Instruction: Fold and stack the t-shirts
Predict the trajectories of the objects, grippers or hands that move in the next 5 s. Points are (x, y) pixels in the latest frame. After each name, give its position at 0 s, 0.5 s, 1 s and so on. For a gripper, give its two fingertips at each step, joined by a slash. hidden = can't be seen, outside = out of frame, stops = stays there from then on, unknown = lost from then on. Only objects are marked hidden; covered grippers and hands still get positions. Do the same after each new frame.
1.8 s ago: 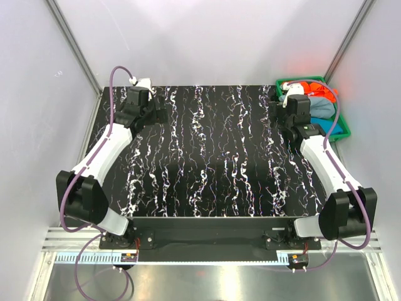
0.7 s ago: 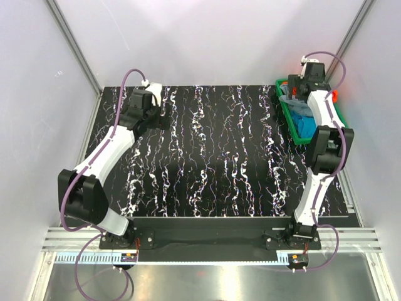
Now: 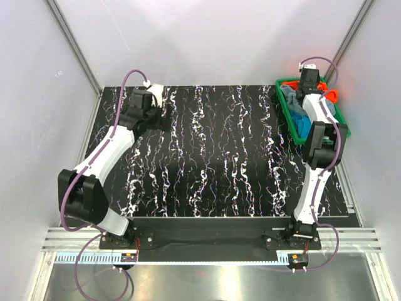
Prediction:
grey-blue t-shirt: (307, 104) (282, 82) (233, 129) (206, 156) (206, 156) (206, 156) (207, 151) (186, 130) (225, 113) (226, 148) (226, 151)
robot's left gripper: (150, 120)/(170, 124) (149, 118)/(170, 122) (137, 114)/(158, 116) (143, 120)/(163, 123) (183, 152)/(194, 170) (186, 164)/(196, 179) (187, 149)/(187, 149) (175, 95)/(176, 95) (204, 71)/(205, 71) (151, 117)/(169, 128) (153, 110)/(172, 120)
robot's right gripper: (311, 100)/(311, 100) (293, 58)/(293, 58) (242, 90)/(262, 82) (235, 140)/(247, 130) (236, 157)/(249, 146) (235, 159)/(247, 147) (236, 161)/(248, 149) (233, 156)/(245, 145) (264, 121)/(285, 120) (267, 104)/(289, 104) (257, 138)/(274, 143)

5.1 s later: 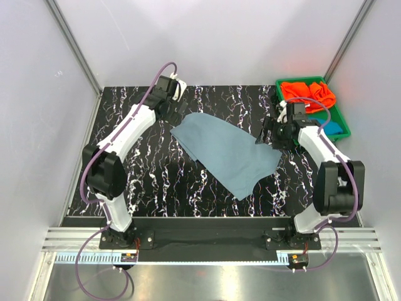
grey-blue t-shirt: (226, 151) (226, 151) (226, 151) (226, 151) (226, 151) (223, 148) (217, 144) (202, 140) (193, 144) (203, 159) (211, 170)
robot's left gripper: (153, 111)/(172, 121) (154, 113)/(173, 123) (154, 115)/(173, 124) (154, 115)/(173, 124) (154, 115)/(173, 124) (153, 115)/(172, 124) (136, 105)/(157, 111) (103, 89)/(128, 91) (98, 89)/(123, 90) (102, 96)/(126, 98) (108, 109)/(131, 112)
robot's right gripper: (256, 143)/(272, 147) (233, 173)/(241, 159) (240, 197)/(243, 181) (244, 209)/(241, 193) (241, 192)/(241, 186) (238, 173)/(238, 173) (222, 105)/(222, 105) (200, 79)/(200, 79) (227, 106)/(227, 106) (253, 134)/(266, 120) (224, 159)/(226, 141)

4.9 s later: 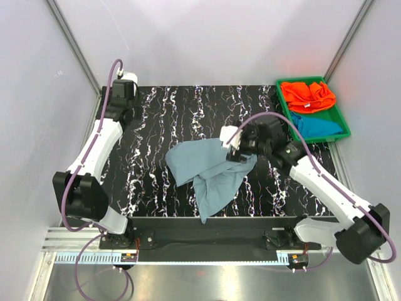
grey-blue t-shirt: (211, 171) (211, 170) (212, 169) (212, 169) (212, 169) (212, 169) (212, 169) (212, 167) (216, 153) (227, 135) (234, 132)
robot's left gripper: (108, 109)/(131, 112) (107, 112)/(130, 114) (108, 117)/(131, 120) (109, 117)/(132, 120) (109, 118)/(132, 120) (110, 118)/(133, 120) (111, 121)/(134, 123) (113, 122)/(136, 124) (134, 126)/(155, 133) (162, 135)/(179, 148) (195, 140)/(208, 155)
robot's right gripper: (229, 152)/(233, 132) (215, 174)/(213, 163) (206, 179)/(203, 167) (207, 181)/(206, 166) (207, 188)/(206, 170) (206, 189)/(205, 174) (202, 177)/(202, 173) (203, 158)/(203, 158) (207, 79)/(207, 79) (239, 38)/(239, 38) (237, 55)/(237, 55)

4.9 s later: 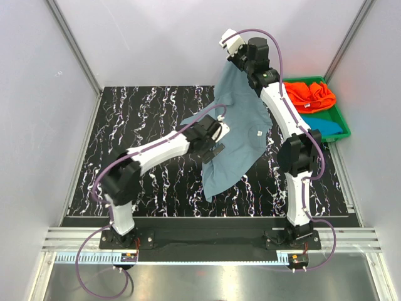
grey-blue t-shirt: (234, 132) (235, 131) (235, 131) (227, 129) (211, 125) (205, 120) (208, 131) (210, 136) stops
robot's left gripper: (193, 141)/(206, 157) (202, 135)/(214, 148) (206, 142)/(208, 144) (183, 127)/(183, 127) (159, 92)/(159, 92) (151, 63)/(151, 63) (166, 125)/(166, 125) (177, 136)/(189, 144) (164, 145)/(173, 151) (165, 160)/(173, 166) (169, 159)/(176, 165)
robot's right gripper: (237, 53)/(237, 53) (242, 43)/(242, 43) (242, 45)/(242, 45) (248, 48)/(248, 48) (253, 49)/(253, 49) (264, 53)/(264, 53) (259, 73)/(259, 73) (256, 88)/(256, 88) stops

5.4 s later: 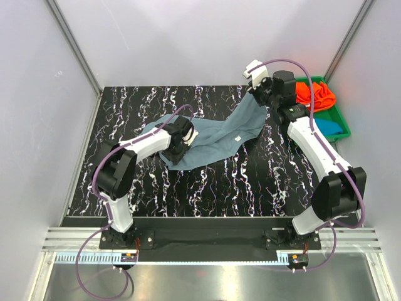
grey-blue t-shirt: (210, 137) (210, 137) (210, 137) (211, 136) (210, 127) (212, 122) (208, 145) (219, 167) (218, 159) (214, 147) (212, 146)
robot's left gripper: (170, 160)/(175, 164) (169, 159)/(175, 164) (170, 162)/(174, 164) (168, 158)/(168, 158) (144, 104)/(144, 104) (104, 76)/(104, 76) (99, 86)/(99, 86) (157, 134)/(157, 134) (164, 124)/(164, 124) (150, 111)/(163, 117) (148, 120)/(162, 132)
robot's right gripper: (254, 89)/(254, 89) (254, 88)/(254, 88) (254, 88)/(254, 88) (255, 87)/(255, 87) (272, 71)/(272, 71) (321, 52)/(321, 52) (326, 80)/(326, 80) (283, 78)/(283, 78) (260, 87)/(260, 87) (262, 68)/(262, 68) (258, 76)/(258, 76)

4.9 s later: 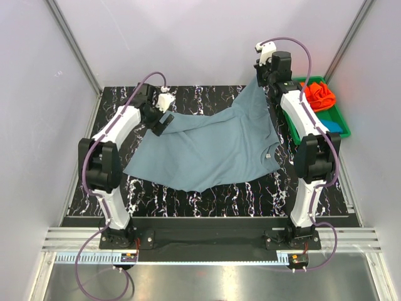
robot's left gripper: (147, 121)/(161, 133) (154, 122)/(161, 129) (154, 130)/(160, 137) (156, 131)/(160, 135) (157, 133)/(157, 133) (155, 129)/(155, 129) (155, 130)/(155, 130) (157, 136)/(157, 136) (158, 130)/(161, 133) (156, 136)/(158, 137) (156, 125)/(156, 125)
robot's right gripper: (258, 75)/(258, 75) (258, 77)/(258, 77) (258, 77)/(258, 77) (258, 77)/(258, 77) (258, 77)/(258, 77) (260, 78)/(260, 78) (261, 80)/(261, 80) (261, 80)/(261, 80) (261, 80)/(261, 80) (261, 84)/(261, 84) (261, 84)/(261, 84)

